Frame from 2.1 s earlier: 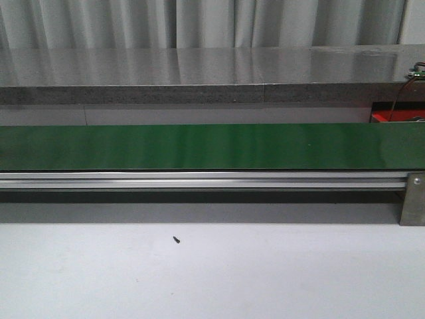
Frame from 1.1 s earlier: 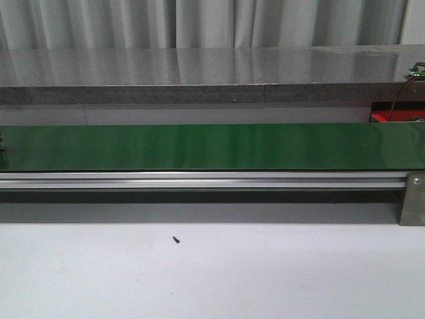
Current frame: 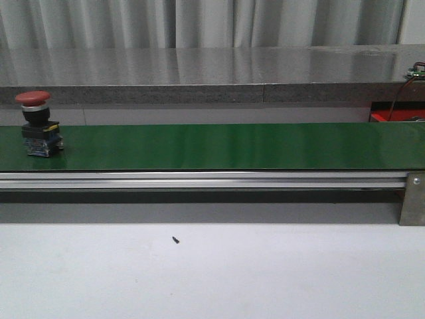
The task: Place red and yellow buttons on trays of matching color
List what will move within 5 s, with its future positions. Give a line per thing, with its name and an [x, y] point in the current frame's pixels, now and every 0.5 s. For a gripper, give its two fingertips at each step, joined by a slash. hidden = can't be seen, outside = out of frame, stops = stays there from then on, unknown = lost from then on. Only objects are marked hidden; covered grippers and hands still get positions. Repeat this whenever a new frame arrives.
red push button: [39, 124] [68, 124] [97, 124] [126, 124] [155, 124] [182, 123] [211, 123] [239, 123] [268, 123] [298, 122] [328, 122]
red push button: hidden hidden hidden hidden hidden hidden hidden hidden [4, 131] [20, 124] [46, 124]

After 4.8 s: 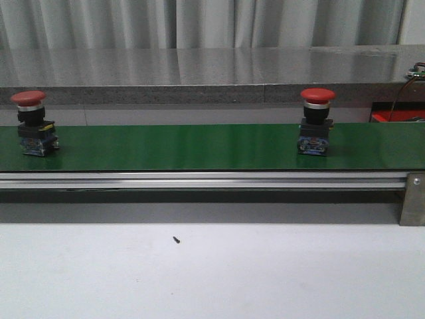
red push button: [316, 122] [346, 122] [365, 122] hidden hidden hidden hidden hidden hidden hidden hidden
red push button: [35, 124] [63, 124] [91, 124] [120, 123] [149, 123] [178, 122] [206, 122] [235, 122] [264, 122] [296, 122] [327, 122]
robot's right gripper: outside outside [388, 103]/outside [390, 108]/[412, 108] outside outside outside outside [414, 52]/outside [352, 89]/[380, 90] [322, 104]/[348, 101]

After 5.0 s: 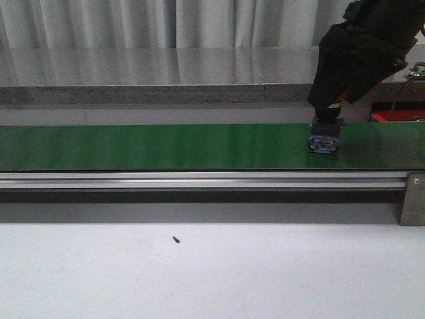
red push button: [327, 122] [372, 79] [405, 64] [421, 90] [424, 104] [424, 112] stops
robot's right gripper: [322, 104]/[348, 101] [336, 103]/[353, 101] [422, 35]/outside [418, 81]/outside [419, 105]/outside [412, 107]/outside outside outside outside outside outside

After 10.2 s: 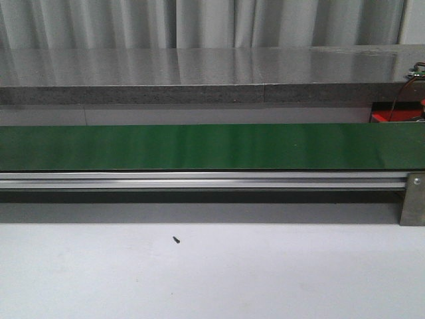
yellow push button: hidden hidden [1, 130] [19, 126] [41, 123] [70, 123] [97, 122] [126, 122] [154, 122] [182, 122] [211, 122]

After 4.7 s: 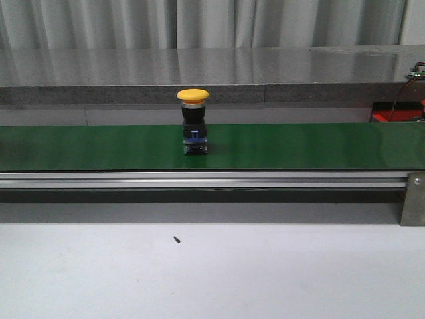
yellow push button: [194, 122] [223, 122] [252, 121] [281, 121] [310, 120] [340, 120] [361, 120] [366, 120] hidden hidden hidden
yellow push button: hidden [1, 124] [19, 122] [45, 122] [72, 121] [100, 121] [128, 121] [155, 120] [183, 120] [211, 120] [239, 120]
robot's right gripper: outside outside outside outside [386, 88]/outside [349, 107]/[383, 108] [353, 107]/[375, 106] [392, 81]/[417, 83] outside outside outside

